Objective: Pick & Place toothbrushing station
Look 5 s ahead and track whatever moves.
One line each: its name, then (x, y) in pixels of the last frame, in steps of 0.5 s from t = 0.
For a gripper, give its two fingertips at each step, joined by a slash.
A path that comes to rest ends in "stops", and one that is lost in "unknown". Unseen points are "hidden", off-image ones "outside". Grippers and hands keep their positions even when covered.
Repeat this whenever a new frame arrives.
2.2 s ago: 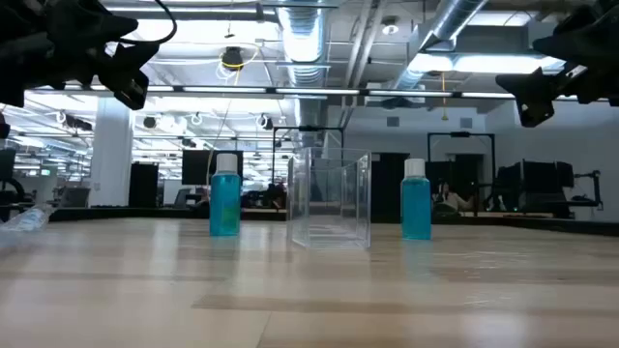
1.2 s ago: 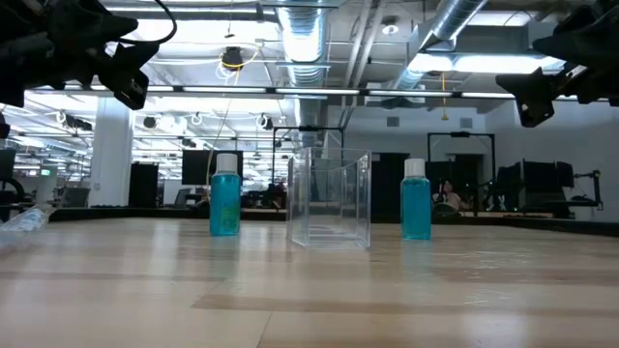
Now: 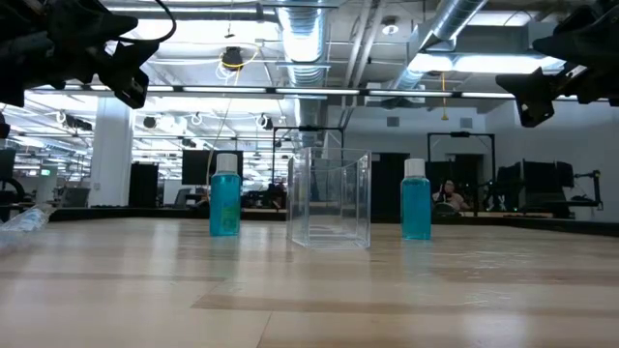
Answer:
robot's left gripper: (158, 49)/(140, 29) (163, 40)/(145, 21) (178, 41)/(171, 24) (179, 46)/(174, 29) (180, 51)/(176, 31) (179, 46)/(174, 26) (179, 47)/(175, 27) outside (231, 50)/(229, 33) (228, 104)/(225, 88) (224, 138)/(223, 123)
robot's right gripper: (529, 55)/(497, 87) (529, 55)/(497, 87) (529, 55)/(496, 87) (529, 55)/(496, 87) (533, 9)/(498, 44) outside/(509, 5) outside/(511, 12) outside outside outside outside

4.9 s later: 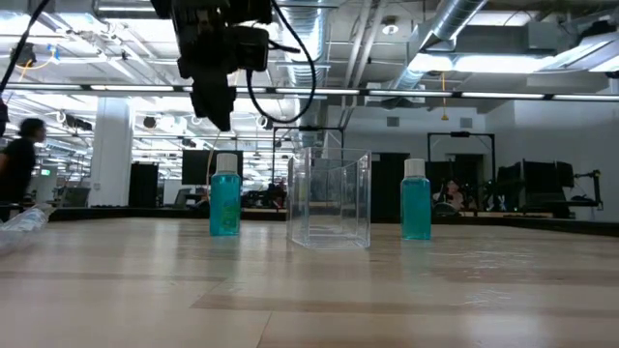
blue mouthwash bottle with white cap: (225, 196) (225, 196) (225, 196) (225, 196) (225, 196) (224, 196) (224, 196) (225, 196) (229, 191) (240, 172) (279, 136)
robot's left gripper: (224, 132)/(223, 116) (223, 143)/(224, 130) (223, 162)/(225, 150) (224, 161)/(227, 149) (217, 170)/(219, 159) (222, 169)/(226, 160) (224, 169)/(227, 160) (225, 168)/(227, 161) (228, 167)/(230, 161) (239, 141)/(242, 135) (298, 48)/(300, 39)

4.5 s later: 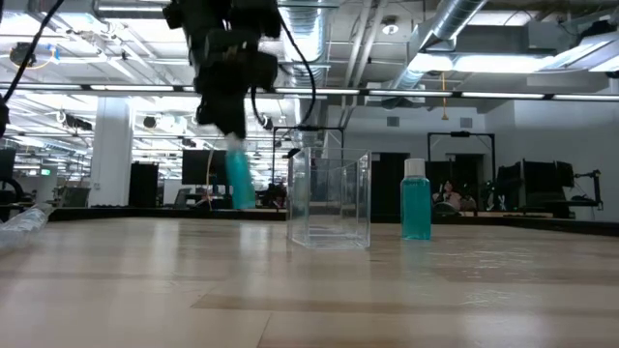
blue mouthwash bottle with white cap: (240, 172) (279, 136) (309, 110) (303, 127) (303, 150) (302, 166) (303, 175) (309, 193) stops
clear plastic organizer: (329, 199) (329, 199) (329, 199) (329, 199) (328, 199) (325, 199) (322, 199) (316, 199) stops
robot's left gripper: (239, 141)/(242, 135) (298, 48)/(300, 39) (297, 90)/(298, 81) (295, 99)/(295, 90) (296, 127)/(296, 120) (296, 139)/(296, 133) (296, 142)/(296, 137) (312, 161)/(312, 157) (305, 162)/(305, 158) (308, 165)/(308, 153) (339, 110)/(343, 91)

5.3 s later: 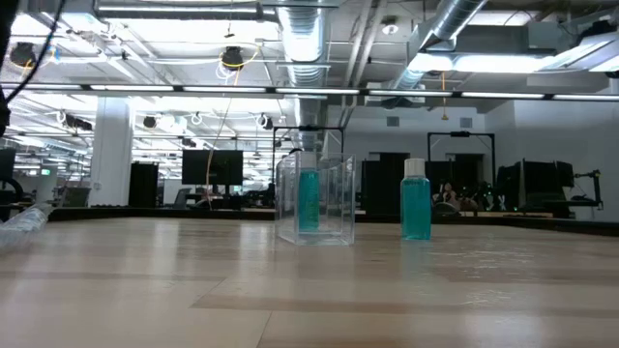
blue mouthwash bottle with white cap: (416, 201) (416, 201) (416, 201) (416, 201) (416, 201) (416, 201) (416, 201) (419, 204) (417, 221) (417, 228) (417, 228)
robot's left gripper: outside outside outside outside outside outside outside outside outside (278, 9)/outside (295, 38)/(298, 27)
robot's right gripper: outside outside (407, 58)/(398, 82) (412, 107)/(408, 122) (411, 138)/(409, 155) (396, 140)/(395, 156) (394, 146)/(394, 161) (406, 162)/(405, 177) (388, 131)/(389, 149) (428, 147)/(415, 156) (446, 168)/(429, 177)

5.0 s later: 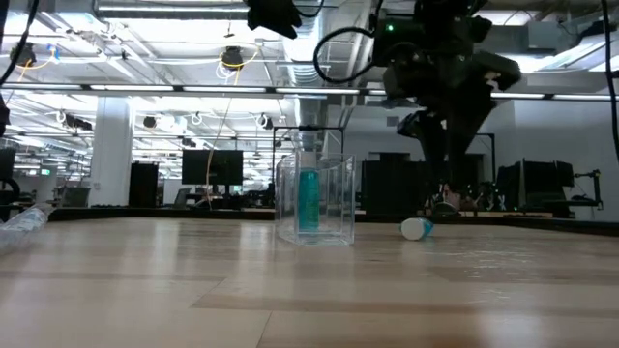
robot's left gripper: (295, 38)/(298, 27) (327, 58)/(332, 45) (373, 106)/(386, 84) (388, 160)/(407, 139) (409, 152)/(428, 130) (413, 140)/(430, 116) (407, 161)/(425, 139) (416, 204)/(438, 182) (395, 209)/(416, 190) (394, 214)/(415, 196) (394, 218)/(416, 200)
robot's right gripper: (446, 168)/(429, 177) (431, 102)/(424, 118) outside/(435, 8) outside outside outside outside outside outside outside outside

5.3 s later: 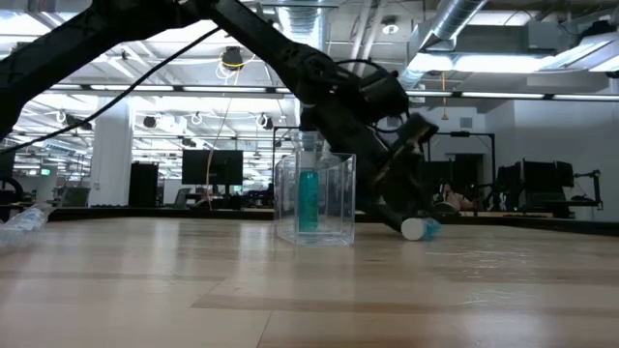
blue mouthwash bottle with white cap: (421, 228) (440, 225) (456, 209) (453, 126) (390, 26) hidden hidden hidden hidden hidden hidden
robot's left gripper: (407, 235)/(431, 215) (421, 234)/(430, 226) (454, 200)/(454, 199) (459, 117)/(459, 117) outside outside outside outside outside outside outside

